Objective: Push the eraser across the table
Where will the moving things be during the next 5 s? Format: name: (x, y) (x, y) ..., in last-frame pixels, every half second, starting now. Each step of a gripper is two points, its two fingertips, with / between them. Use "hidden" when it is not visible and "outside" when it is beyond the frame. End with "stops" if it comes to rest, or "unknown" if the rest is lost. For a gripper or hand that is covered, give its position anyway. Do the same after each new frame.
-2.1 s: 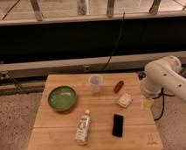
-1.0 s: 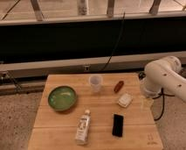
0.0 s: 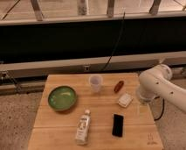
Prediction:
robot's right gripper: (139, 113)/(133, 92) (137, 116)/(132, 95) (136, 118)/(130, 97) (136, 119)/(130, 99) (136, 120)/(130, 99) (136, 121)/(130, 100) (136, 121)/(130, 101) (137, 122)/(130, 102) (135, 118)/(132, 107) (134, 116)/(133, 112) (132, 116)/(132, 115)

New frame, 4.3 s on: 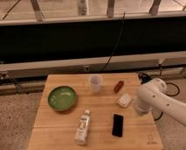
robot's right gripper: (135, 117)/(132, 109) (133, 115)/(132, 114) (132, 117)/(131, 116) (130, 120)/(129, 119) (128, 122)/(127, 121) (125, 123)/(124, 121) (121, 122)/(120, 121) stops

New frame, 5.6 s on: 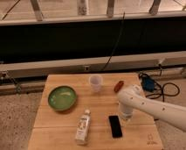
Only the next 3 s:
black rectangular eraser: (116, 126) (115, 127) (115, 127) (114, 127) (114, 127) (114, 127) (110, 128)
robot's right gripper: (121, 122)/(120, 121) (121, 122)/(120, 121) (119, 121)/(118, 120) (119, 122)/(118, 120) (119, 122)/(119, 120) (119, 122)/(119, 120) (114, 122)/(113, 120)

